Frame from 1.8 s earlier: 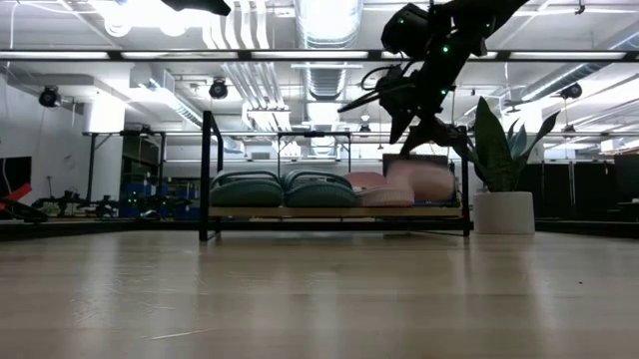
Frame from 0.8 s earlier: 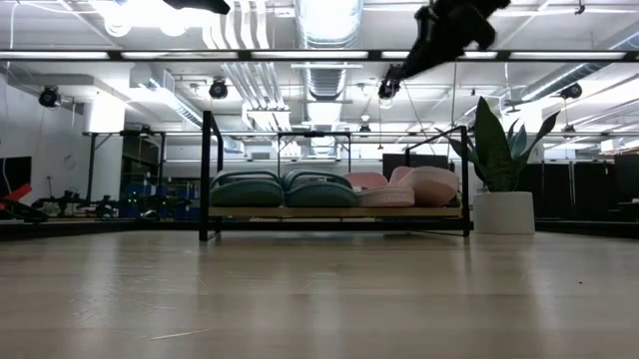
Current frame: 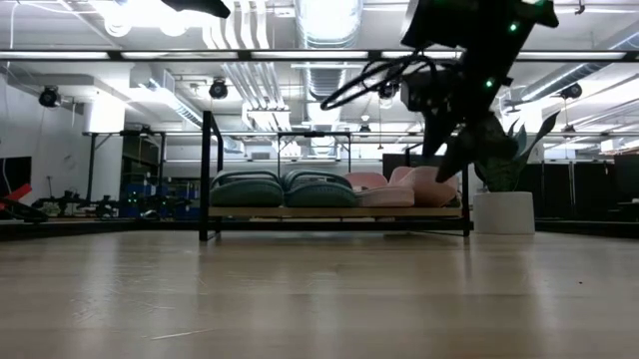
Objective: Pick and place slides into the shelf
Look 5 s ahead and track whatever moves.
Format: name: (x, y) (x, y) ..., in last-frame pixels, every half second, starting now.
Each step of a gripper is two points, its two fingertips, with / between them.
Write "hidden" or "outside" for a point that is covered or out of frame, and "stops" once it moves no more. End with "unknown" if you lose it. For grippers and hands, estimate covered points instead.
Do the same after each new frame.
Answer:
robot's left gripper: (231, 7)/outside (232, 7)/outside (232, 8)/outside (232, 7)/outside outside (234, 3)/(234, 3) (200, 47)/(200, 47) (164, 77)/(164, 77) (165, 93)/(165, 93) (165, 82)/(165, 82) (165, 90)/(165, 90)
robot's right gripper: (437, 179)/(425, 159) (435, 183)/(428, 168) (449, 181)/(447, 179) (449, 189)/(439, 175) (427, 111)/(429, 101) (448, 88)/(453, 84) (447, 92)/(451, 88) (453, 78)/(456, 77) (494, 51)/(488, 57) (500, 77)/(500, 77) (503, 51)/(503, 51)

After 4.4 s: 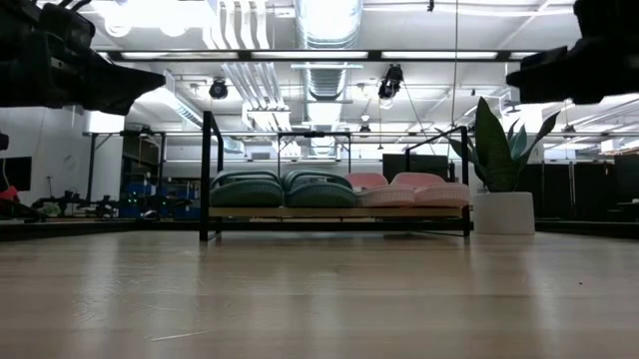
robot's left gripper: (165, 84)/(165, 84) (165, 91)/(165, 91) (163, 87)/(163, 87) (157, 90)/(157, 90) (157, 97)/(157, 97) (158, 108)/(158, 108) (159, 114)/(159, 114) stops
robot's right gripper: (508, 77)/(508, 77) (494, 63)/(494, 63) (518, 59)/(517, 59) (504, 87)/(503, 87) stops

